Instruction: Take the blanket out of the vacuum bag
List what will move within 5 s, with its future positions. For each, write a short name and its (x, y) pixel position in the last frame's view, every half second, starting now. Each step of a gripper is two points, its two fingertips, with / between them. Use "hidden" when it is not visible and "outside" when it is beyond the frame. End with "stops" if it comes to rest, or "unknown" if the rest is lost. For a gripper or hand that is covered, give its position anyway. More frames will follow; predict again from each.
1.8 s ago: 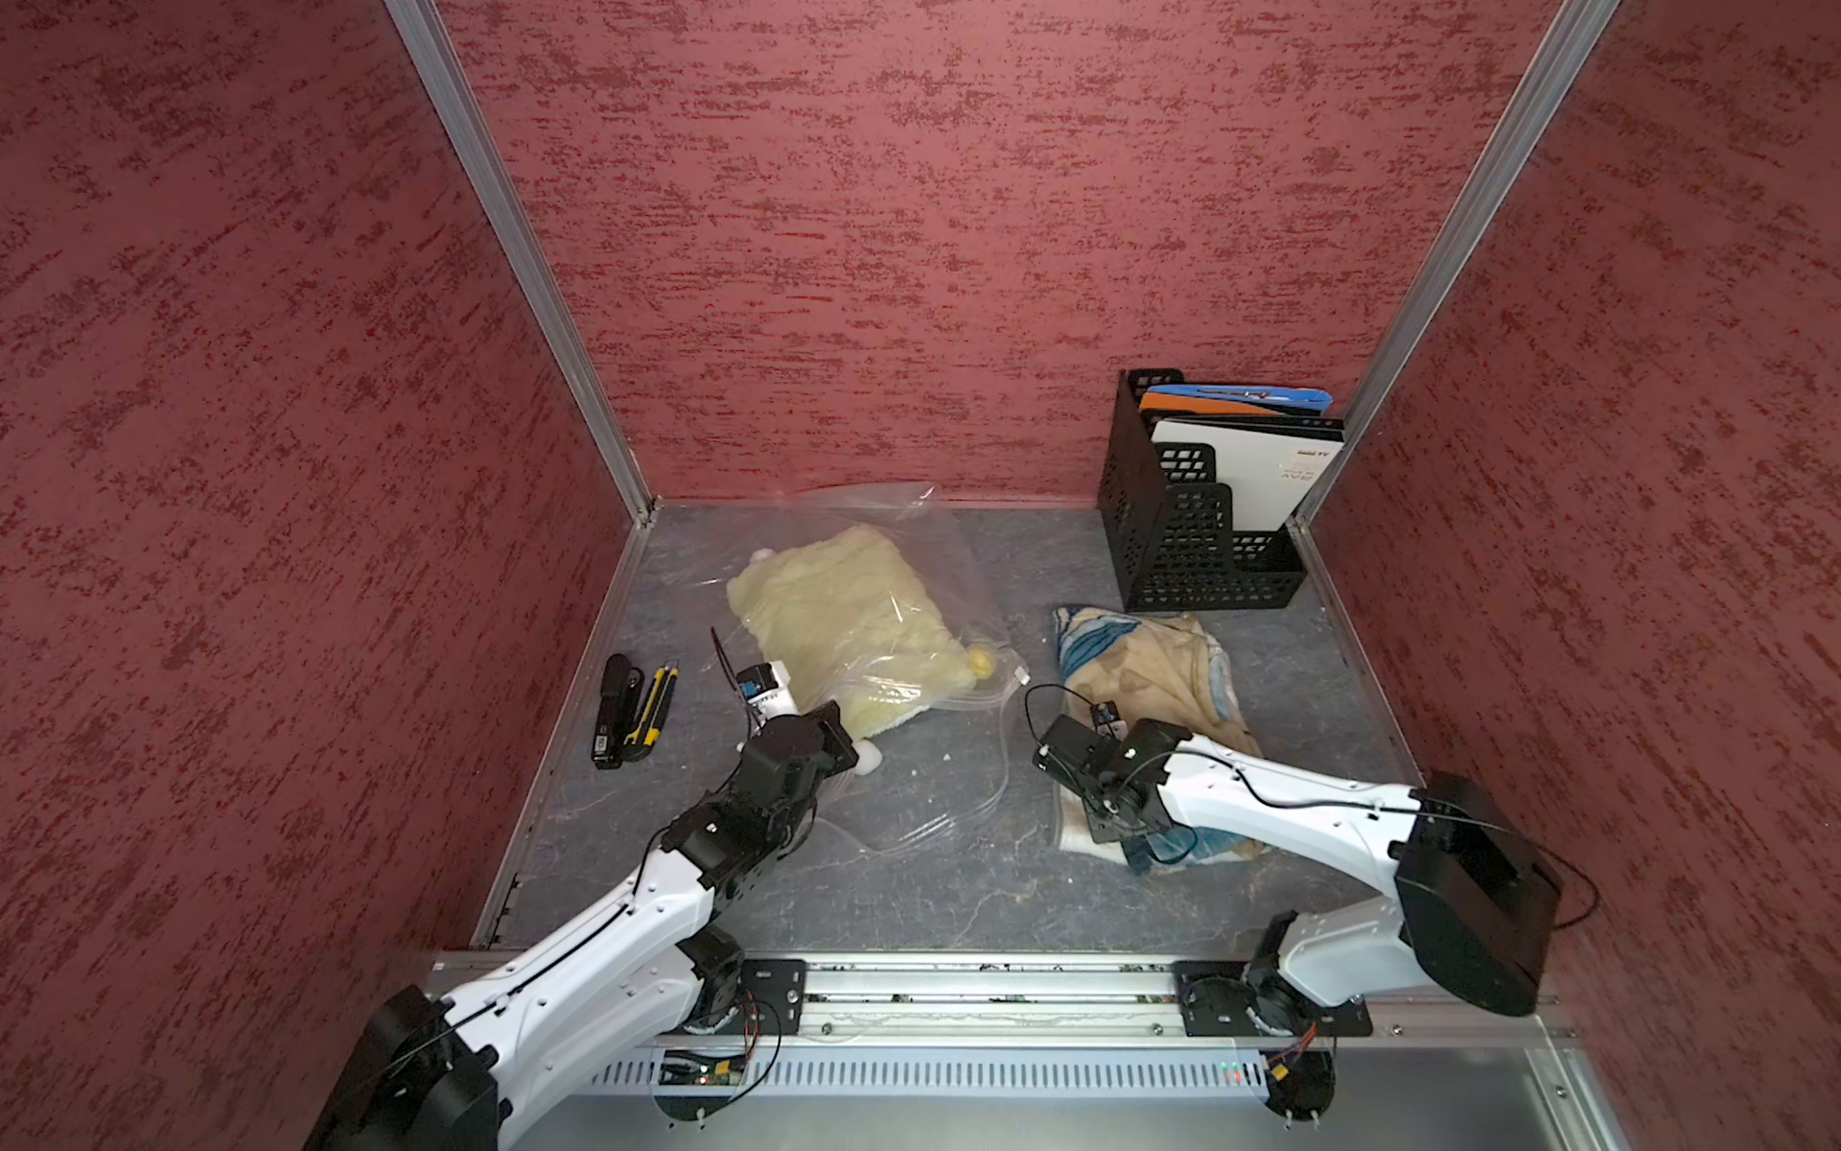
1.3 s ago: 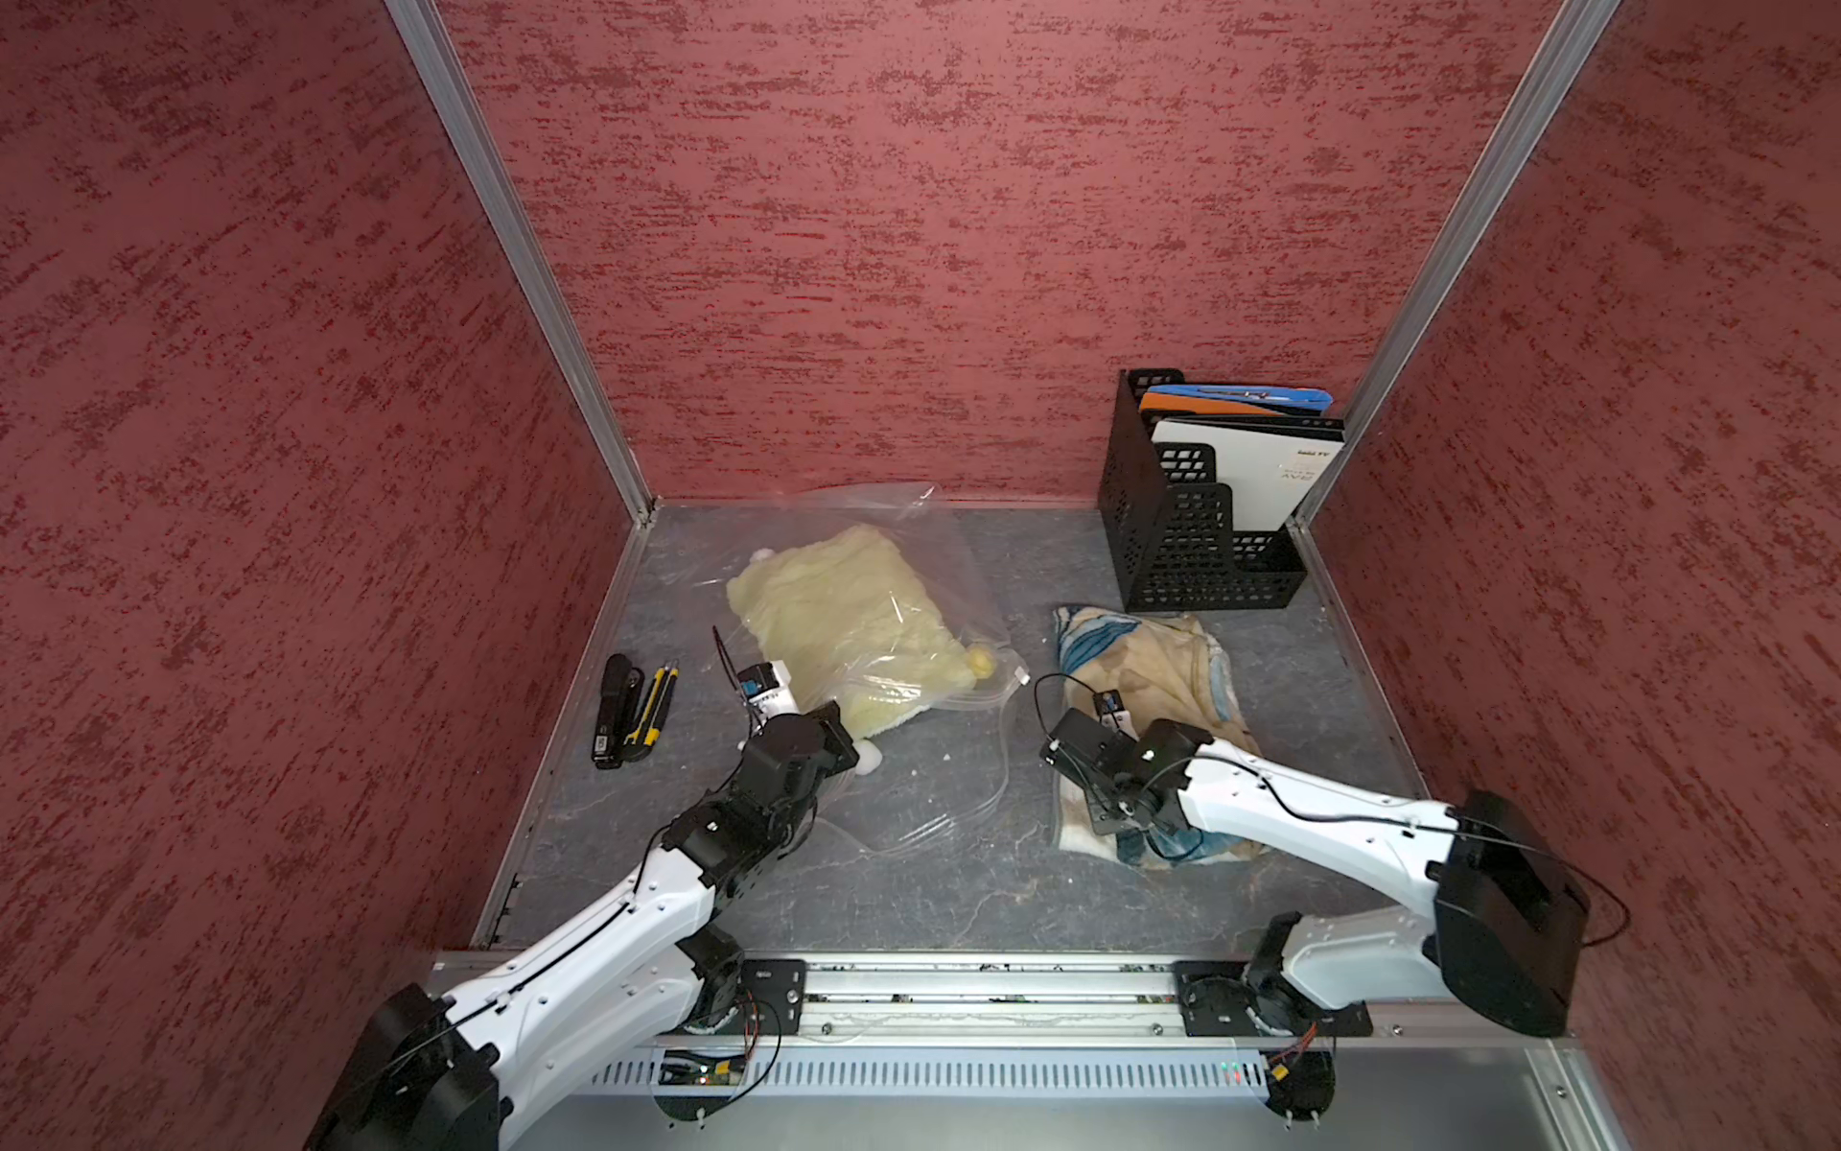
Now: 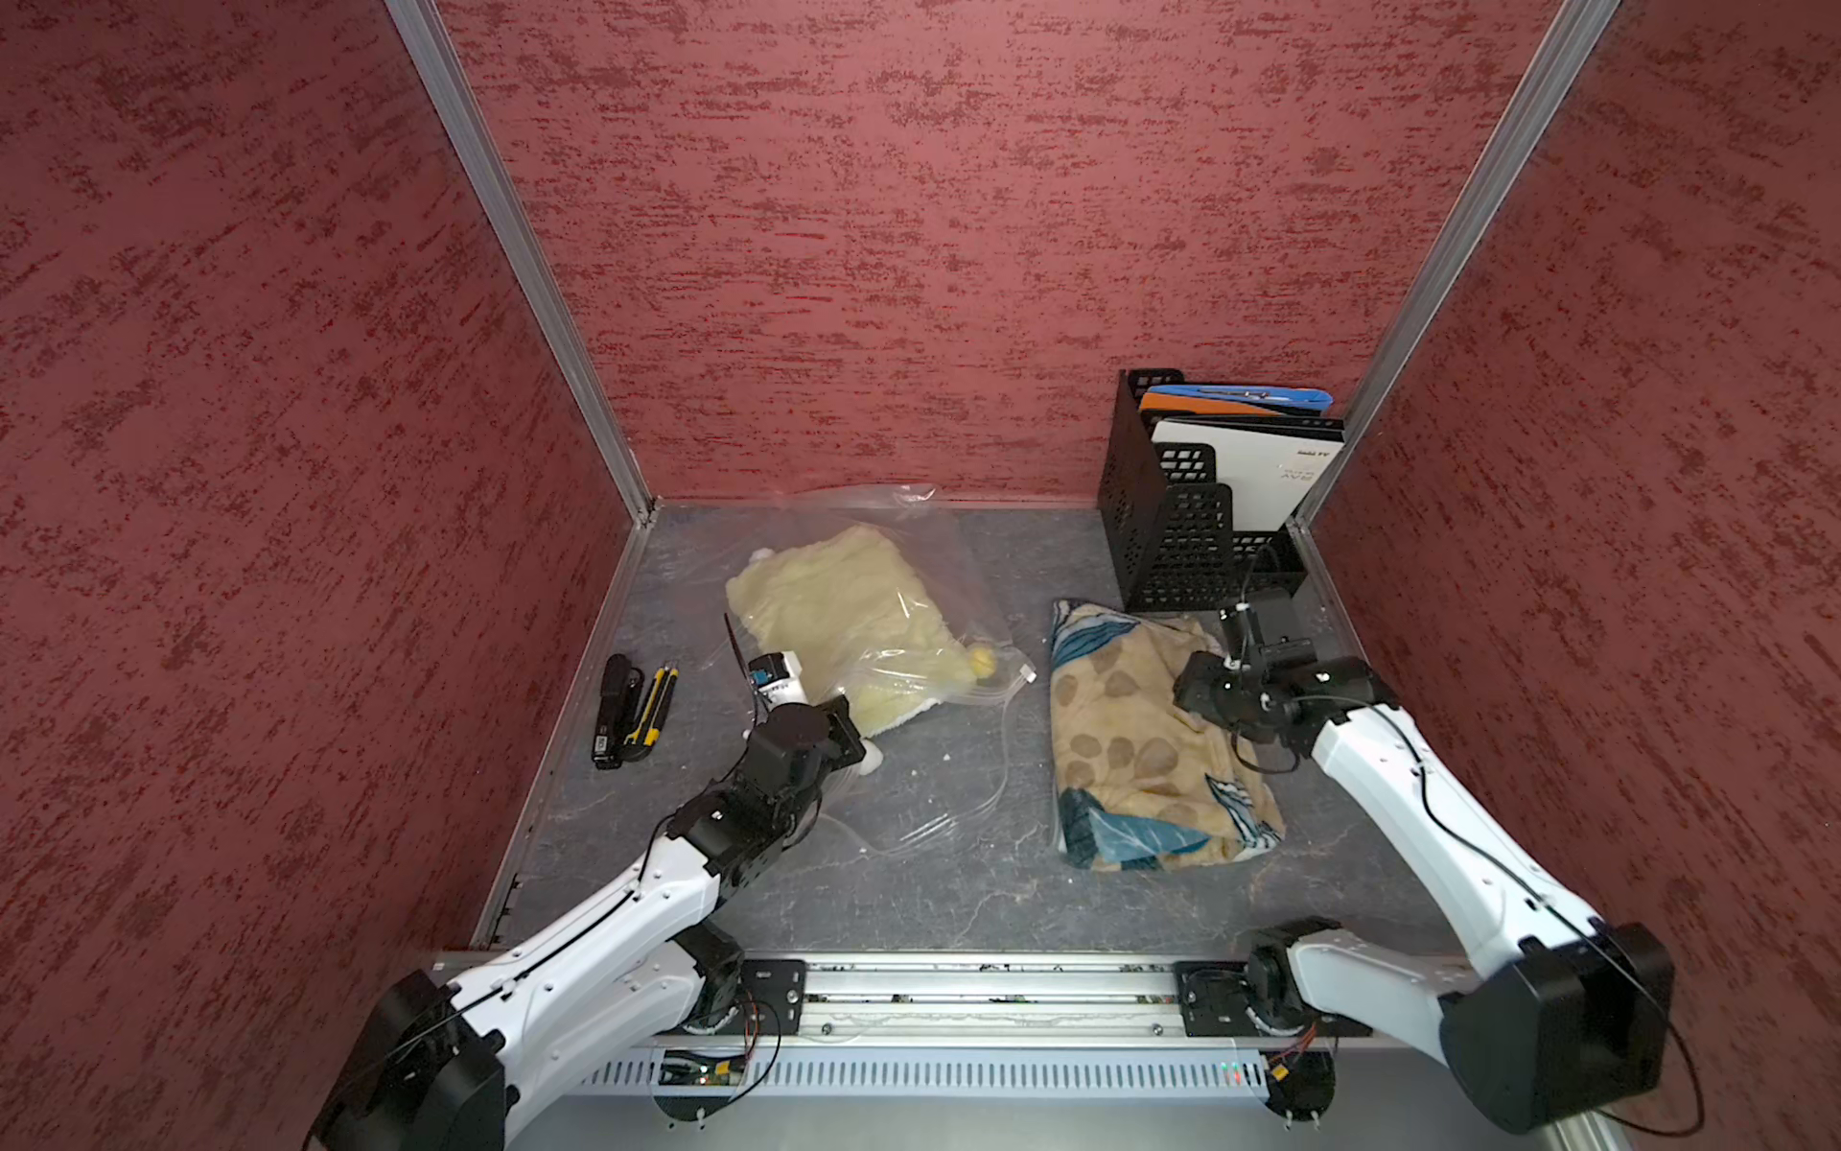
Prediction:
robot's left gripper: (845, 701)/(846, 701) (847, 694)/(848, 693) (845, 692)/(846, 692) (846, 691)/(847, 691) (855, 678)/(856, 678) (878, 688)/(879, 688) (892, 677)/(893, 677) (900, 675)/(902, 675) (909, 676)/(910, 676) (906, 674)/(907, 673) (892, 664)/(894, 663)
robot's right gripper: (1181, 686)/(1224, 706) (1192, 652)/(1225, 666) (1206, 635)/(1207, 636) (1198, 592)/(1226, 604) (1102, 618)/(1104, 619) (983, 715)/(1004, 727) (918, 703)/(942, 723) (902, 689)/(932, 717) (889, 676)/(914, 700) (891, 677)/(894, 680) (887, 667)/(887, 668)

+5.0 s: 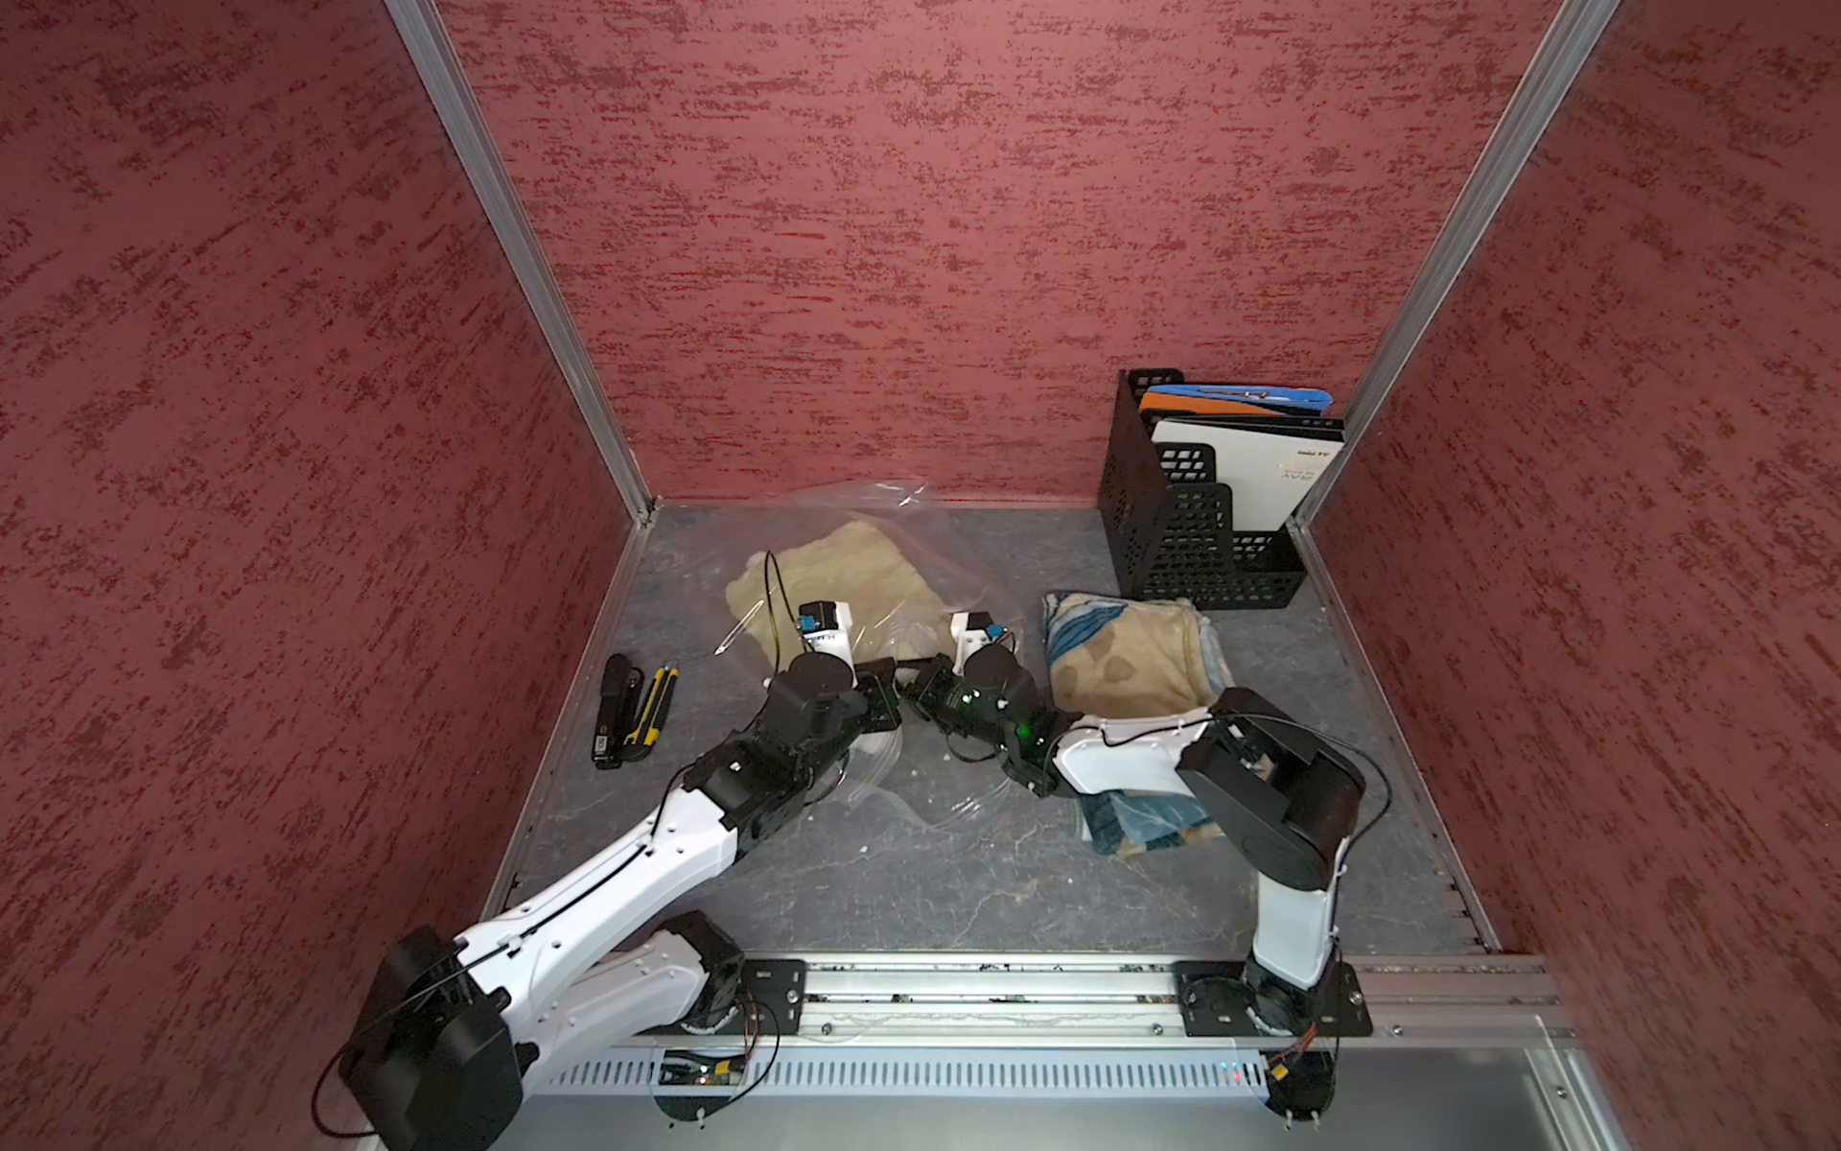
pale yellow fleece blanket: (854, 627) (867, 637) (895, 659) (934, 659) (989, 646) (1106, 657) (1177, 676) (1157, 673) stops
robot's left gripper: (892, 664)/(894, 663) (888, 659)/(889, 658) (886, 654)/(887, 653) (868, 668)/(869, 668) (870, 671)/(871, 671) (844, 680)/(845, 680) (814, 686)/(815, 686) (822, 684)/(823, 684) (829, 688)/(830, 688) stops
robot's right gripper: (887, 667)/(887, 668) (905, 672)/(906, 672) (916, 670)/(917, 670) (946, 641)/(946, 641) (1018, 568)/(1018, 568) (1170, 569)/(1171, 569) (1214, 597)/(1215, 597) (1207, 467)/(1208, 469) (1185, 733)/(1185, 735) (1186, 724)/(1206, 754) (1175, 769)/(1208, 809)

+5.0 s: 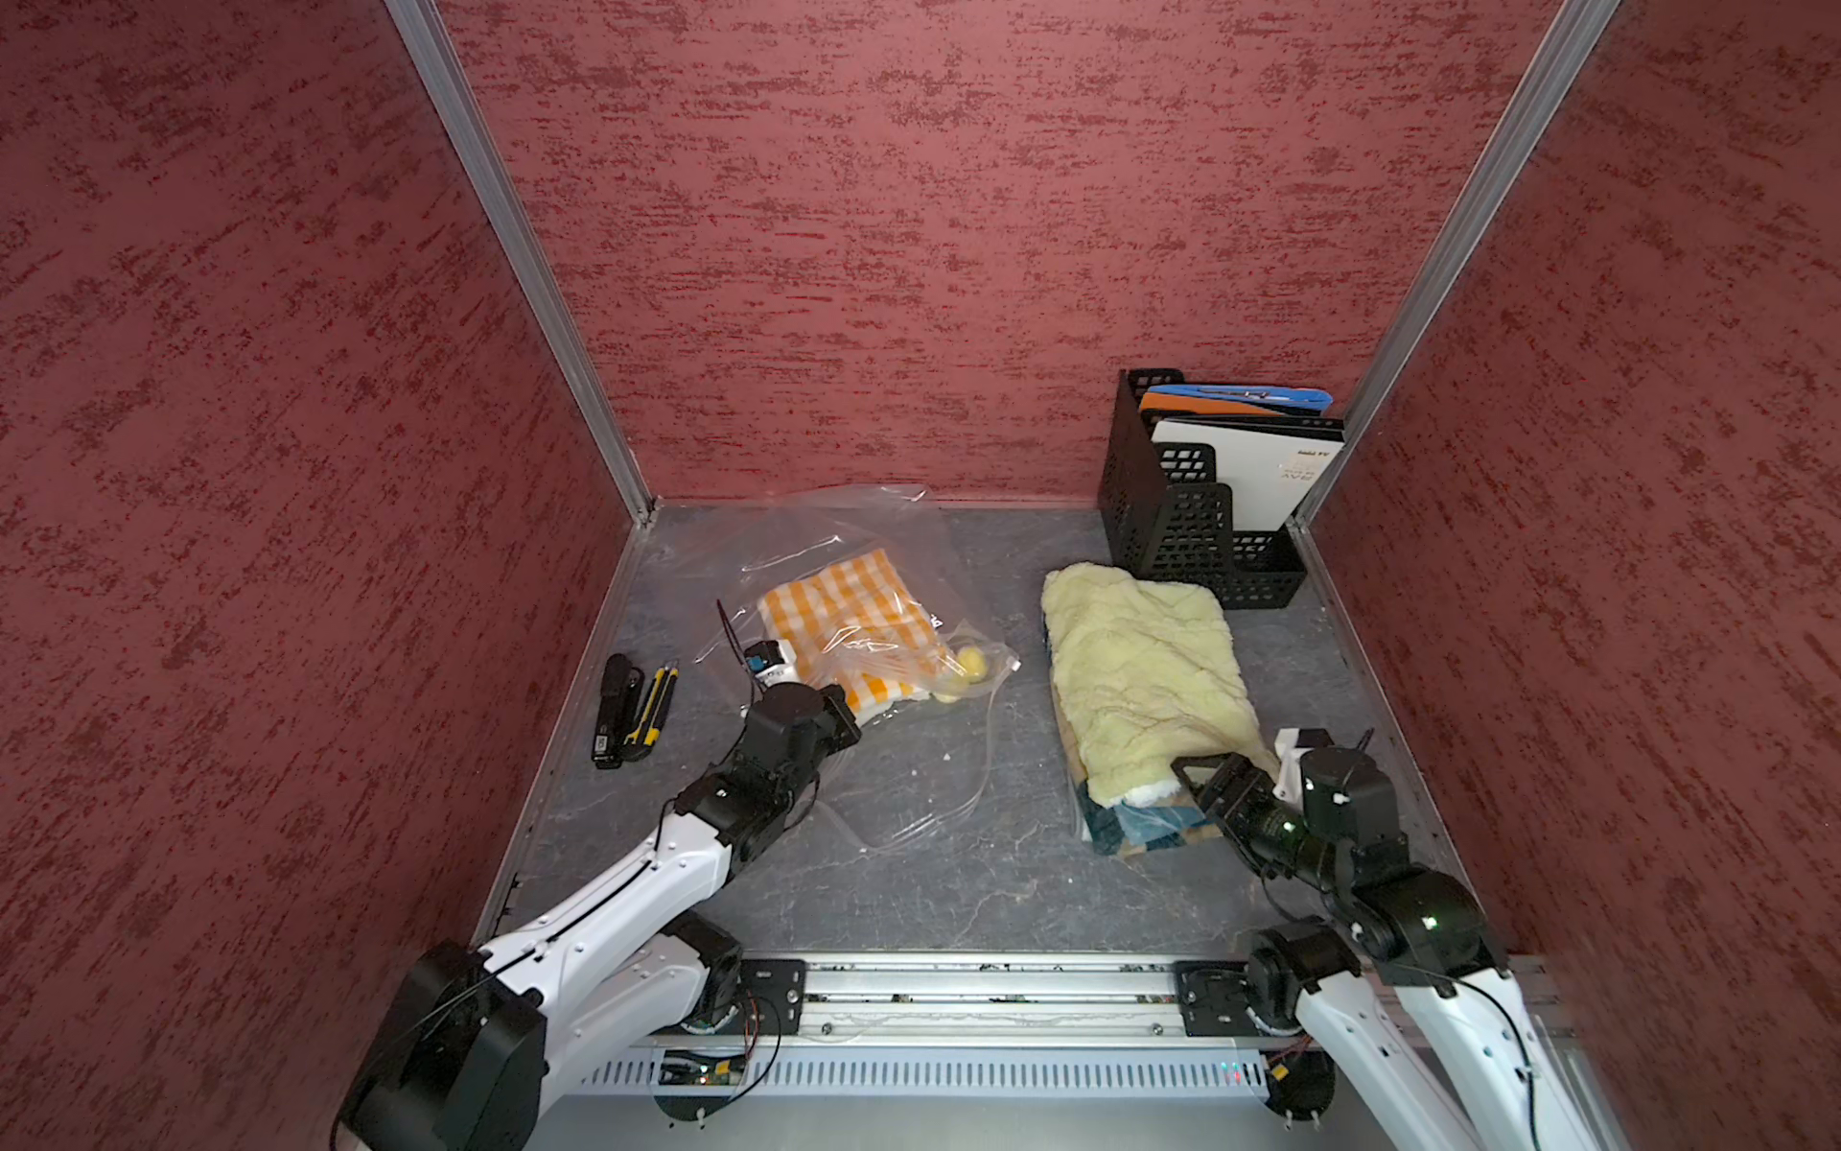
robot's right gripper: (1175, 769)/(1208, 809) (1103, 780)/(1141, 811) (1114, 771)/(1116, 772) (1099, 734)/(1110, 752) (1161, 701)/(1192, 721) (1227, 749)/(1257, 777) (1238, 771)/(1239, 772) (1287, 744)/(1289, 745) (1280, 724)/(1302, 747) (1167, 667)/(1184, 681) (1175, 732)/(1195, 753)

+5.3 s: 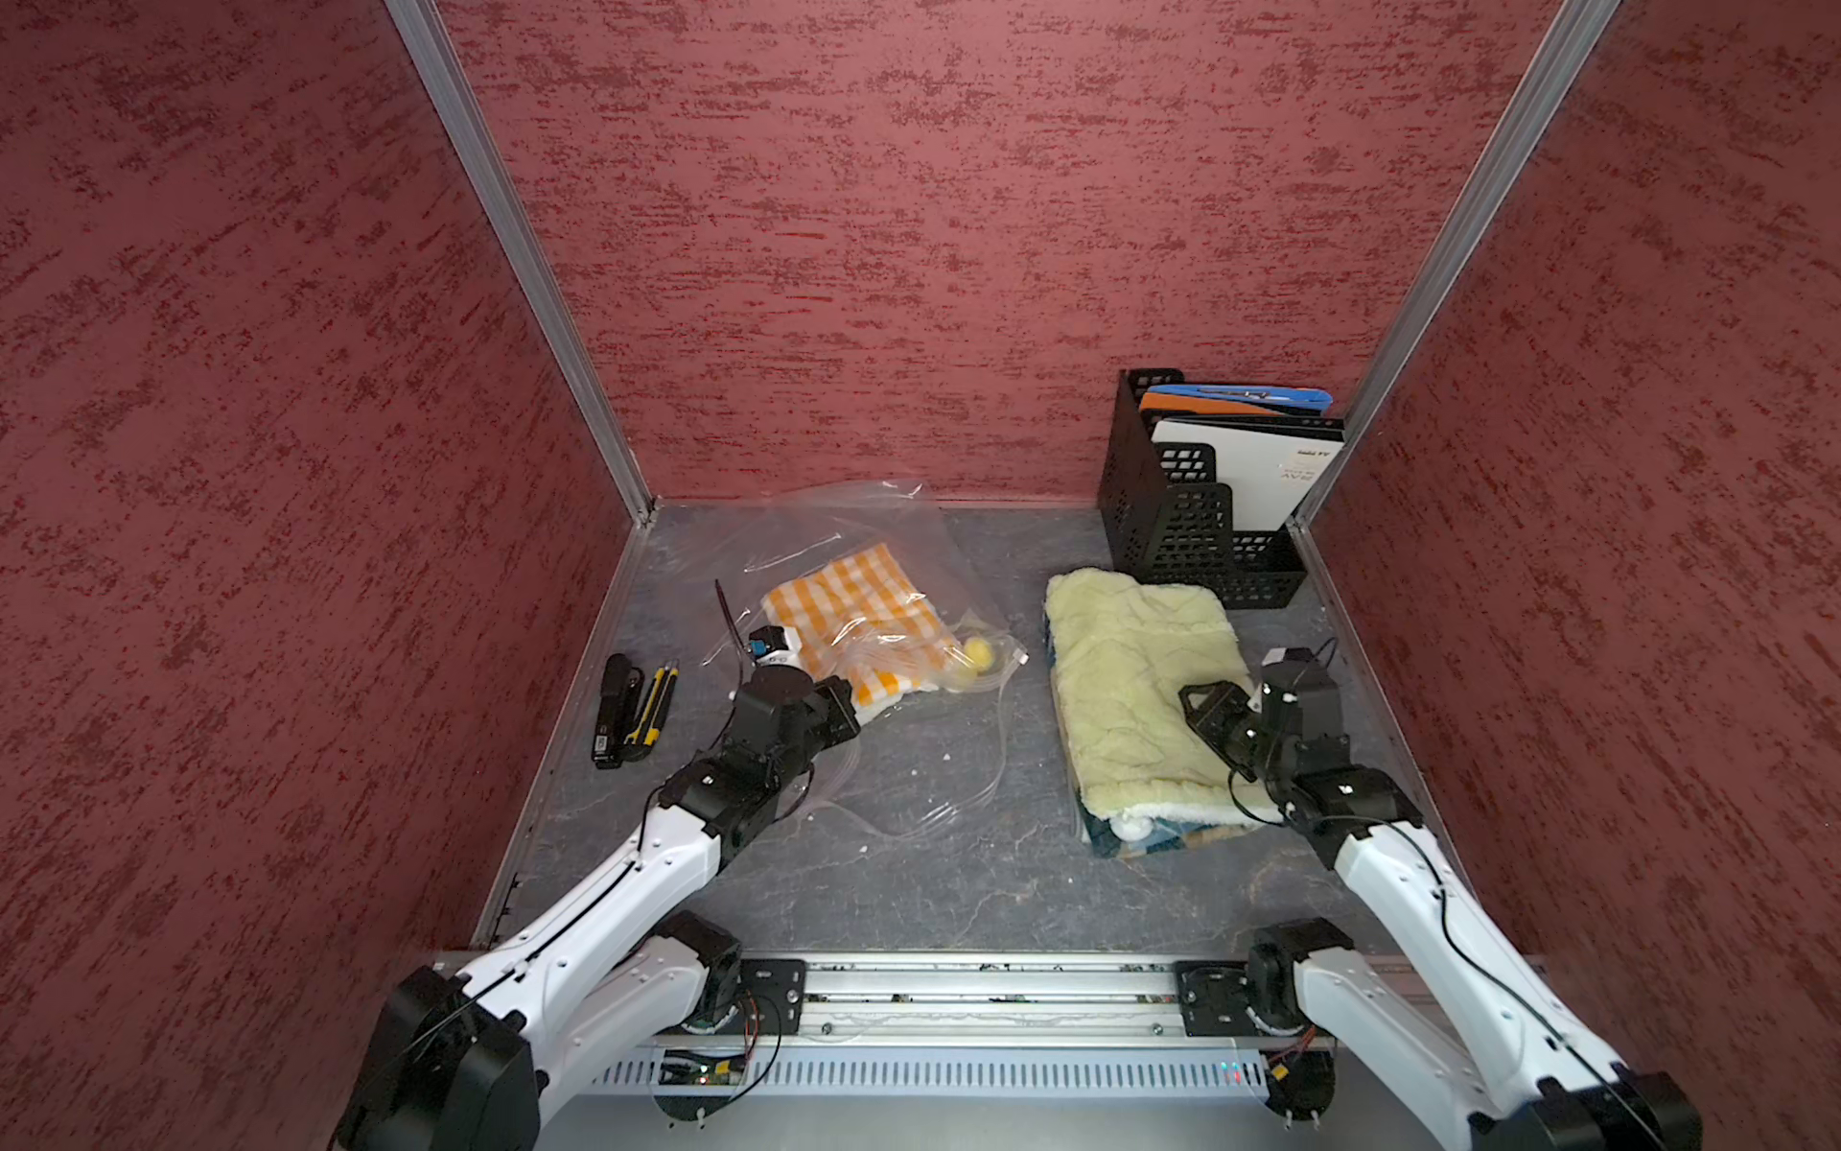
orange and white checked blanket: (866, 627) (866, 627) (869, 624) (869, 624) (872, 620) (872, 613) (872, 613) (888, 629) (911, 668) (938, 698) (962, 705)
robot's left gripper: (847, 686)/(848, 686) (856, 676)/(857, 675) (871, 675)/(872, 675) stops
robot's right gripper: (1182, 694)/(1201, 713) (1019, 702)/(1035, 714) (922, 702)/(943, 720) (890, 689)/(914, 717) (880, 674)/(904, 707) (881, 669)/(900, 693) (894, 674)/(898, 678) (907, 683)/(909, 685) (930, 692)/(932, 693) (961, 673)/(962, 674) (990, 672)/(991, 673)

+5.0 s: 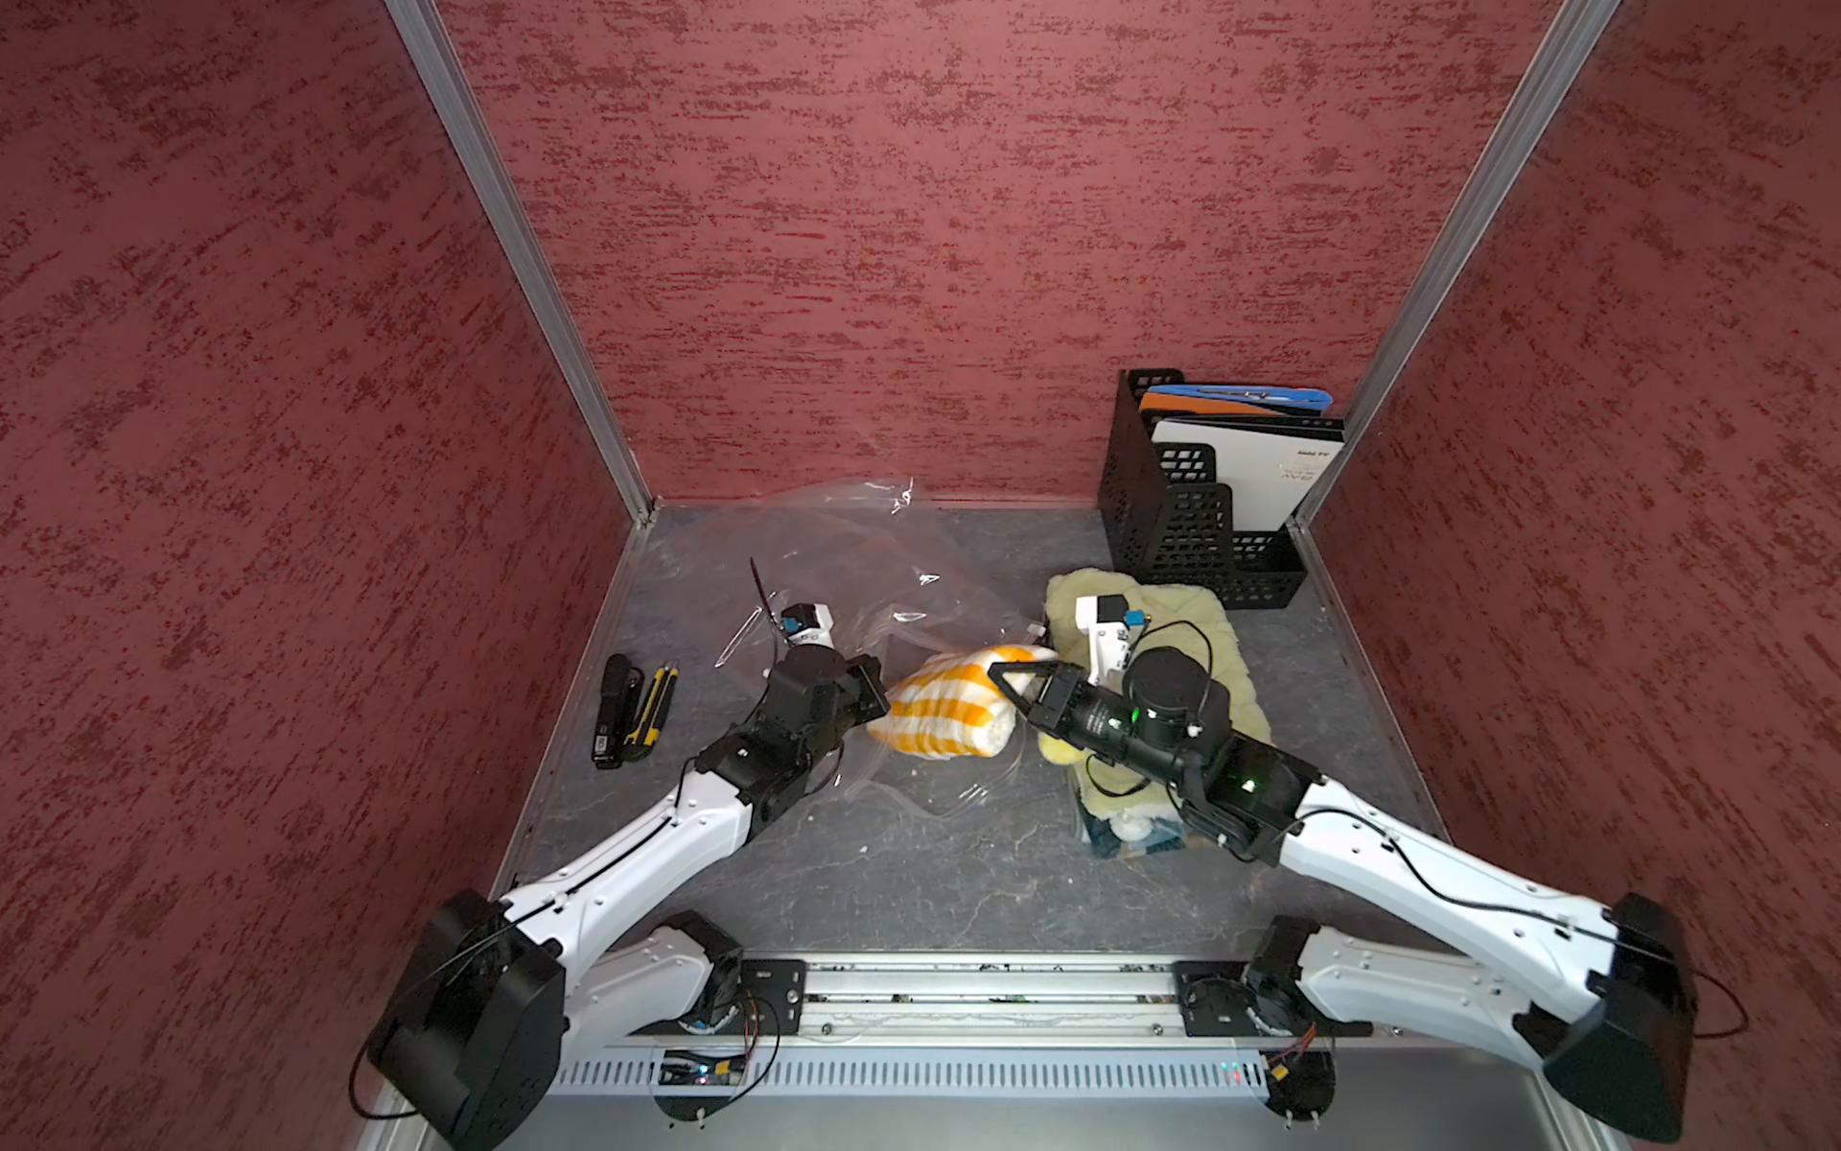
orange and white checked blanket: (964, 705) (1028, 659) (1111, 565) (1141, 563) (1135, 683) (1136, 691) (1136, 698) (1136, 699) (1136, 699) (1135, 699) (1145, 685)
robot's left gripper: (876, 663)/(877, 662) (870, 670)/(872, 669) (870, 669)/(871, 669) (869, 667)/(870, 667) (871, 678)/(873, 678) (862, 680)/(863, 680) (845, 692)/(845, 692) stops
robot's right gripper: (993, 672)/(994, 673) (1066, 628)/(1066, 628) (1154, 516)/(1154, 517) (1187, 540)/(1188, 541) (1161, 711)/(1168, 718) (1199, 716)/(1218, 732) (1146, 631)/(1169, 642) (1191, 587)/(1240, 608) (1151, 613)/(1187, 630) (1144, 625)/(1145, 625) (1183, 588)/(1185, 588)

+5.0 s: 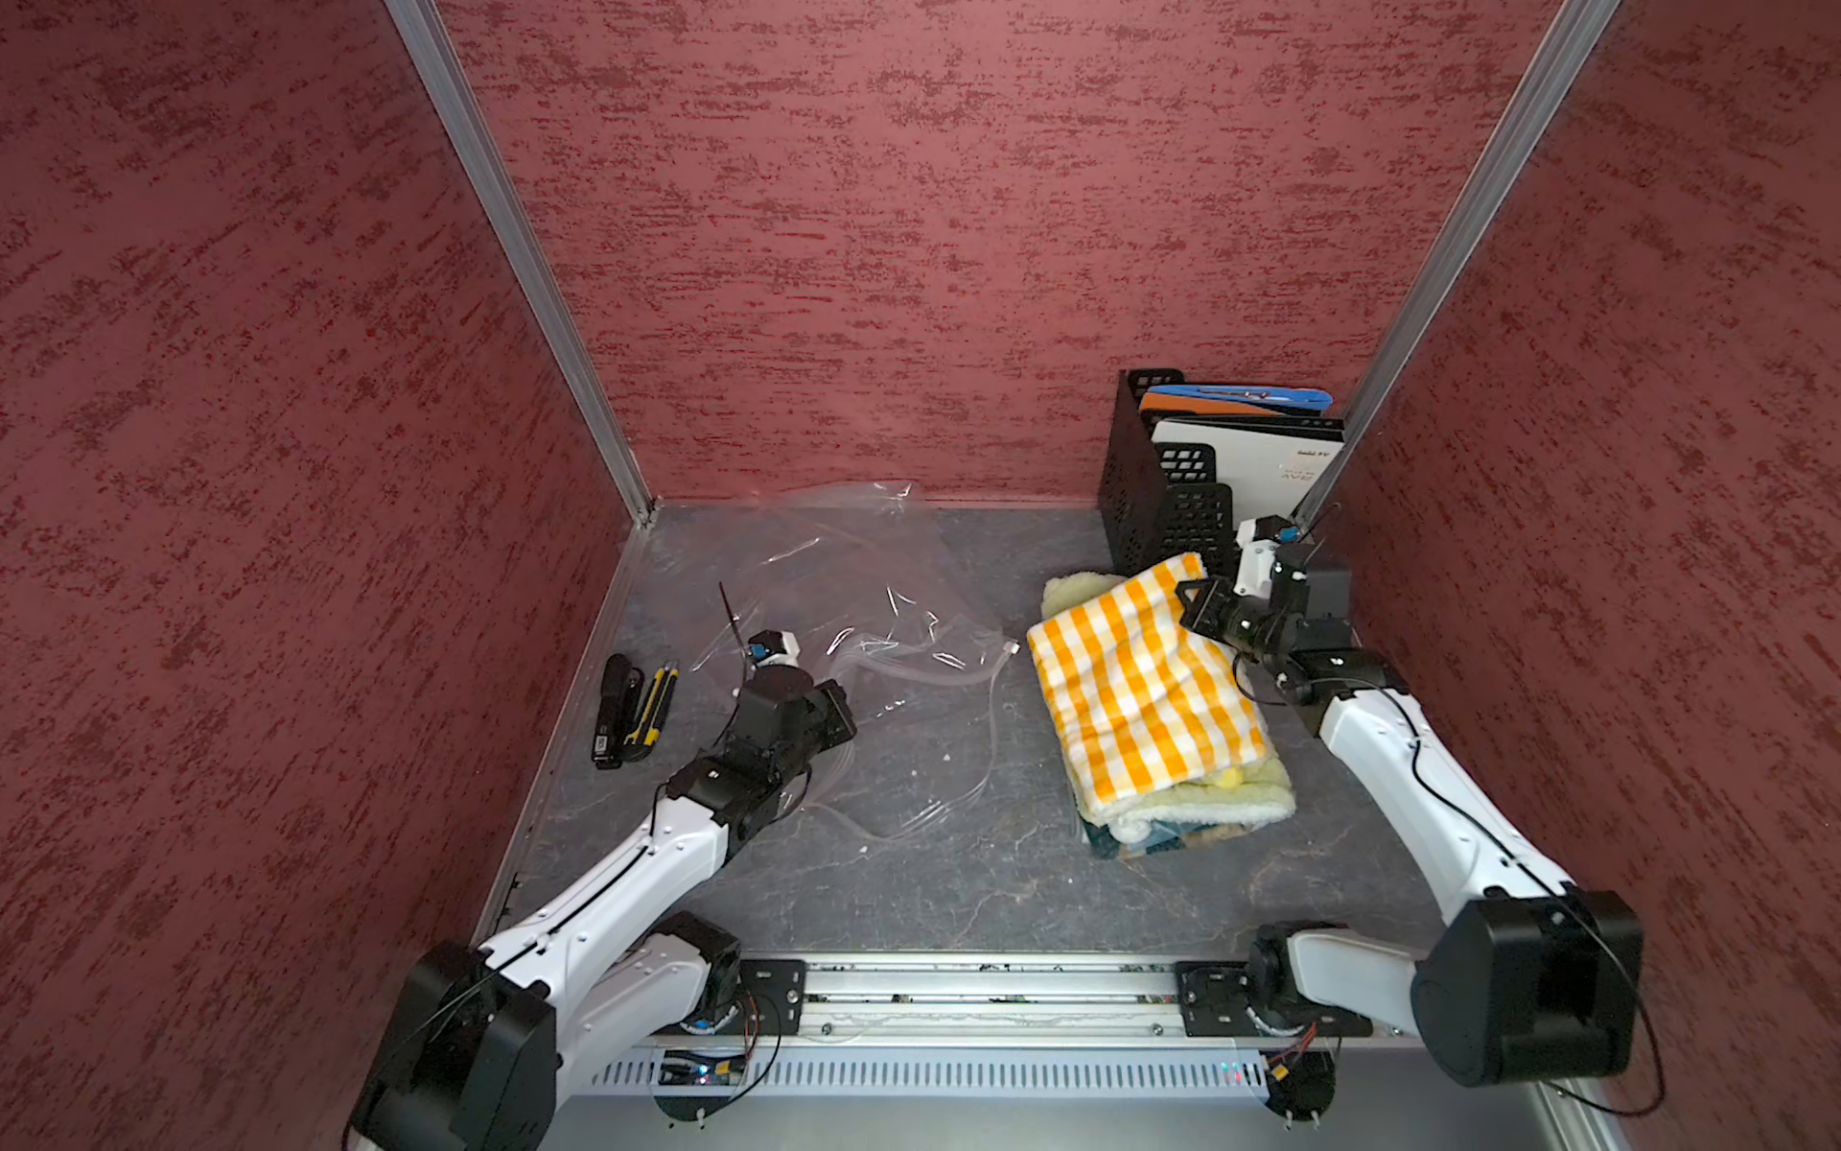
clear plastic vacuum bag: (854, 659) (852, 659) (817, 670) (812, 670) (808, 670) (813, 669) (821, 668) (825, 666) (847, 655) (871, 650) (869, 650)
robot's left gripper: (841, 692)/(842, 692) (839, 689)/(839, 689) (784, 714)/(785, 713) (787, 717)/(787, 716) (786, 716)/(787, 715) (794, 711)/(795, 710) (802, 708)/(803, 707) (806, 708)/(807, 708) (840, 685)/(841, 685) (847, 702)/(883, 688) (802, 704)/(864, 681)
robot's right gripper: (1183, 588)/(1185, 588) (1166, 607)/(1212, 626) (1005, 654)/(1056, 631) (1022, 674)/(1060, 645) (1019, 661)/(1045, 637) (1053, 625)/(1055, 625) (1095, 563)/(1097, 562) (1084, 577)/(1140, 571) (1190, 693)/(1254, 713) (1173, 719)/(1209, 735) (1198, 718)/(1200, 719)

